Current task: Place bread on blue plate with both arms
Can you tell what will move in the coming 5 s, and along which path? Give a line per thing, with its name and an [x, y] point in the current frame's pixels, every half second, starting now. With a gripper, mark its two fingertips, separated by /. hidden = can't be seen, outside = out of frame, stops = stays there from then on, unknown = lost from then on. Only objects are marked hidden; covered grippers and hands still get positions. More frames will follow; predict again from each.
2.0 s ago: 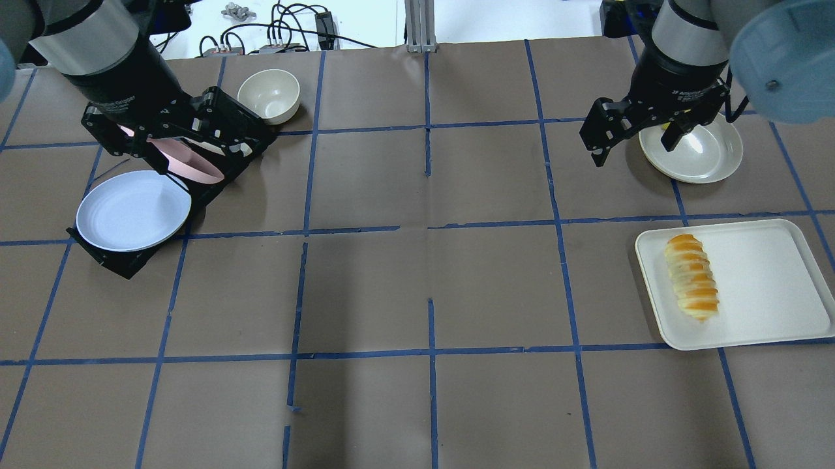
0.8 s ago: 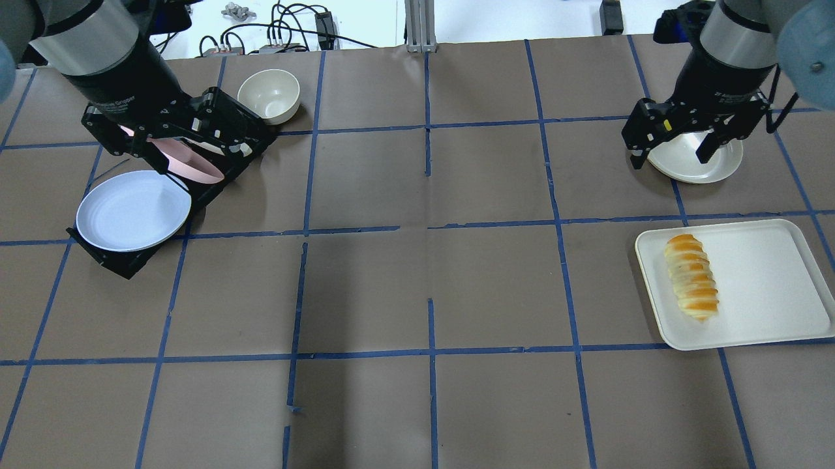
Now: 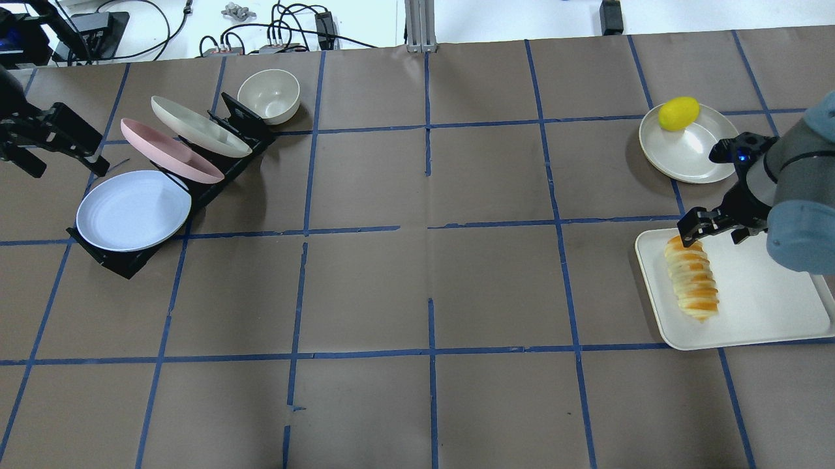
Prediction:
golden striped bread: [691, 276] [690, 277] [689, 277] [688, 279] [697, 272] [719, 235] [663, 188] [604, 141] [566, 108] stops
light blue plate: [133, 211] [133, 211] [133, 211] [133, 211] [133, 211] [133, 214] [118, 213] [103, 213] [127, 220] [225, 232] [309, 228]
robot's left gripper: [36, 173]/[94, 172] [3, 181]/[48, 184] [20, 173]/[55, 174] [65, 184]/[92, 183] [89, 199]/[108, 197] [97, 202]/[101, 202] [75, 190]/[77, 189] [45, 188]/[47, 187] [77, 204]/[80, 203] [174, 217]/[178, 216] [263, 210]/[266, 210]
robot's right gripper: [684, 246]/[731, 244] [676, 267]/[719, 266] [672, 272]/[710, 271] [677, 279]/[692, 278] [690, 272]/[696, 272] [713, 233]/[719, 232] [711, 177]/[719, 176] [608, 136]/[616, 136] [560, 105]/[568, 103] stops

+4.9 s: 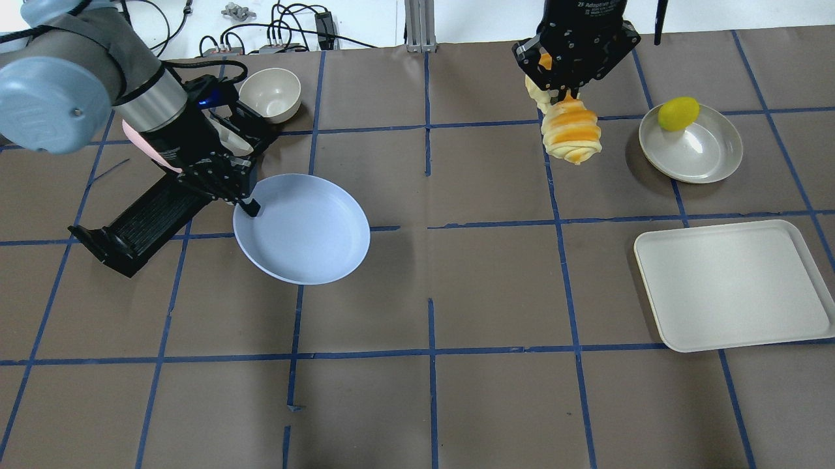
golden striped bread: [562, 108] [562, 109] [563, 109] [564, 109] [565, 109] [552, 108] [504, 117] [450, 151] [432, 183] [426, 201] [422, 209]
light blue plate: [301, 228] [340, 229] [377, 227] [405, 222] [420, 228] stops
robot's left gripper: [249, 211]/[253, 211] [295, 214]/[298, 214] [326, 210]/[330, 210] [366, 205]/[369, 205] [374, 208]/[378, 208] [374, 210]/[386, 210] [317, 192]/[354, 189] [206, 192]/[262, 188] [161, 196]/[226, 196] [162, 199]/[228, 197] [158, 189]/[225, 187]
robot's right gripper: [558, 109]/[565, 108] [557, 110]/[564, 109] [557, 111]/[565, 109] [559, 111]/[567, 109] [559, 111]/[566, 110] [558, 111]/[565, 109] [506, 111]/[512, 110] [439, 149]/[444, 148] [429, 182]/[434, 181] [425, 197]/[429, 196] [419, 200]/[423, 199]

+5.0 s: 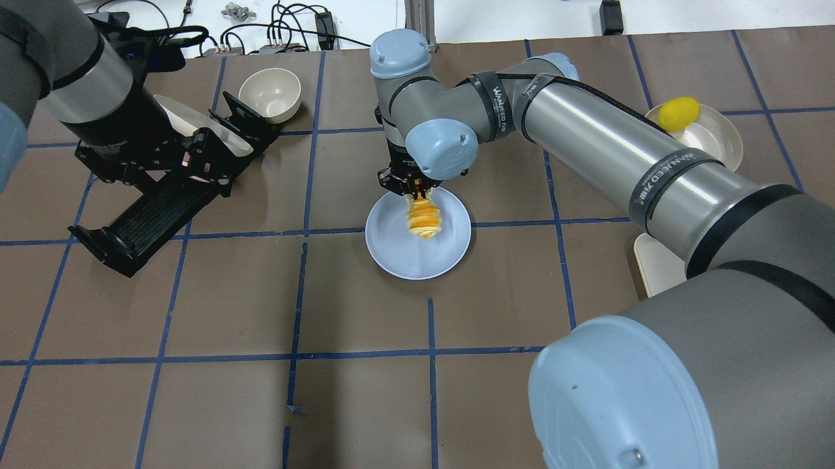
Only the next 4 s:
robot's left gripper: [157, 187]/[224, 184] [156, 174]/[222, 171] [157, 175]/[223, 172] [157, 174]/[223, 171] [157, 174]/[224, 171] [158, 174]/[225, 171] [157, 173]/[224, 170] [155, 170]/[222, 168] [154, 167]/[221, 164]
robot's right gripper: [419, 200]/[424, 199] [412, 203]/[434, 197] [402, 200]/[446, 188] [429, 129]/[477, 120] [511, 55]/[568, 51] [585, 48]/[654, 55] [588, 99]/[656, 101] [588, 145]/[660, 146] [589, 134]/[661, 134]

